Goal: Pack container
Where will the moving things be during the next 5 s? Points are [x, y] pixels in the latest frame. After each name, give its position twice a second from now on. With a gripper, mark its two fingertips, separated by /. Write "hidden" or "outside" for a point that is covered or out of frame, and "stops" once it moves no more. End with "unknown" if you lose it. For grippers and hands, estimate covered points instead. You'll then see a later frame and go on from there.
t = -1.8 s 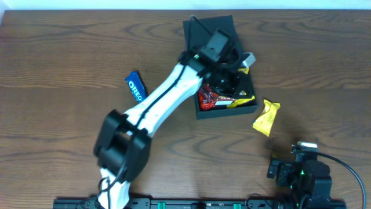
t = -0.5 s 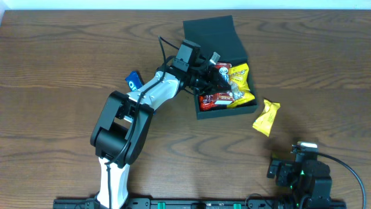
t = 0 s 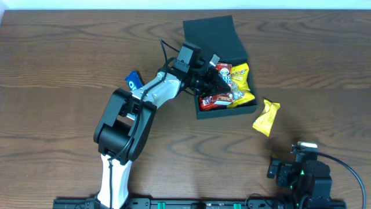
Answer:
robot's left gripper: [229, 90]/[230, 90] [232, 76]/[236, 75] [167, 98]/[193, 96] [126, 112]/[152, 100] [131, 107]/[154, 94] [130, 105]/[152, 92] [129, 103]/[151, 92] [132, 100]/[150, 92] [133, 99]/[149, 92] [130, 99]/[150, 90] [134, 99]/[146, 94]

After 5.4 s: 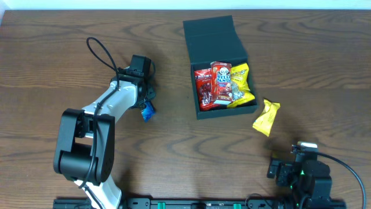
blue Oreo pack: [140, 96] [140, 96] [140, 96] [141, 96] [152, 92] [170, 85] [199, 80] [204, 88] stops
robot's left gripper: [136, 99]/[145, 94] [137, 98]/[144, 95] [137, 98]/[143, 95] [138, 98]/[143, 95] [142, 101]/[147, 100] [167, 82]/[172, 82] [197, 77]/[202, 76] [201, 84]/[205, 84] [201, 86]/[206, 85] [194, 87]/[213, 83] [177, 71]/[206, 69]

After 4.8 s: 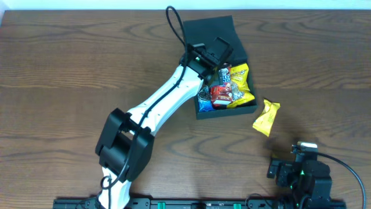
robot's left gripper: [186, 80]/[211, 76] [153, 78]/[185, 78] [121, 124]/[151, 127] [116, 141]/[144, 144] stops
robot's right gripper: [273, 154]/[304, 158] [273, 154]/[304, 158] [273, 154]/[304, 158] [273, 154]/[304, 158] [273, 154]/[304, 158] [273, 154]/[304, 158] [287, 131]/[321, 138] [275, 110]/[306, 118] [262, 109]/[287, 124] [257, 108]/[280, 123] [254, 109]/[277, 121]

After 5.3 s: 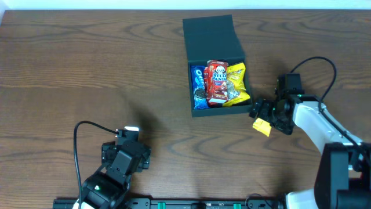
small yellow snack packet: [267, 117] [267, 117] [267, 118] [268, 118] [269, 119] [269, 121] [266, 117] [256, 95] [244, 88] [239, 84] [238, 83]
robot's right gripper: [253, 113]/[276, 126] [257, 111]/[280, 123] [261, 112]/[277, 121] [266, 116]/[272, 119] [267, 116]/[271, 118] [268, 119]/[271, 120] [266, 118]/[269, 119] [252, 91]/[256, 91] [239, 89]/[243, 89] [236, 84]/[239, 84] [222, 84]/[248, 83]

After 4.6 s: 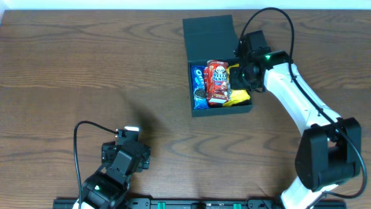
dark box with hinged lid: [217, 66] [217, 66] [217, 66] [217, 66] [217, 66] [218, 67] [221, 70] [224, 77] [225, 82] stops
red Hello Panda box: [217, 81] [212, 81] [217, 81] [217, 81] [217, 81] [218, 82] [219, 86] [220, 92] [221, 98] stops
blue Oreo pack: [199, 87] [199, 87] [199, 87] [199, 87] [199, 87] [199, 87] [199, 88] [200, 93] [201, 99] stops
small yellow snack packet: [239, 84] [238, 83] [238, 83] [238, 83] [238, 83] [238, 83] [239, 90] [239, 99] [239, 105] stops
large yellow candy bag: [235, 85] [235, 85] [235, 85] [235, 85] [235, 85] [235, 85] [235, 92] [236, 101] [237, 106] stops
red candy bag: [206, 87] [206, 87] [206, 87] [206, 87] [206, 87] [207, 87] [207, 90] [208, 95] [209, 101] stops
robot's right gripper: [235, 83]/[239, 83] [222, 83]/[248, 83] [221, 86]/[249, 85] [206, 110]/[233, 103] [214, 126]/[232, 106] [227, 134]/[235, 109] [225, 143]/[229, 117] [226, 157]/[230, 131] [219, 149]/[229, 123] [197, 111]/[220, 89] [220, 106]/[252, 95]

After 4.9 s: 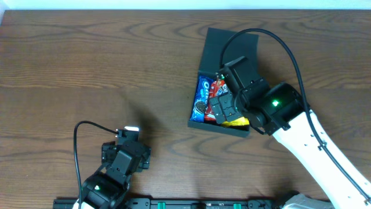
robot's left gripper: [115, 143]/[143, 146] [119, 139]/[147, 142] [125, 106]/[155, 107] [126, 68]/[156, 72] [127, 61]/[155, 64] [161, 39]/[178, 33] [191, 44]/[202, 33] [192, 53]/[204, 41] [199, 52]/[211, 41] [202, 54]/[215, 42] [212, 58]/[227, 47]
robot's right gripper: [217, 105]/[249, 94] [234, 123]/[268, 116] [245, 124]/[281, 125] [247, 136]/[279, 140] stops

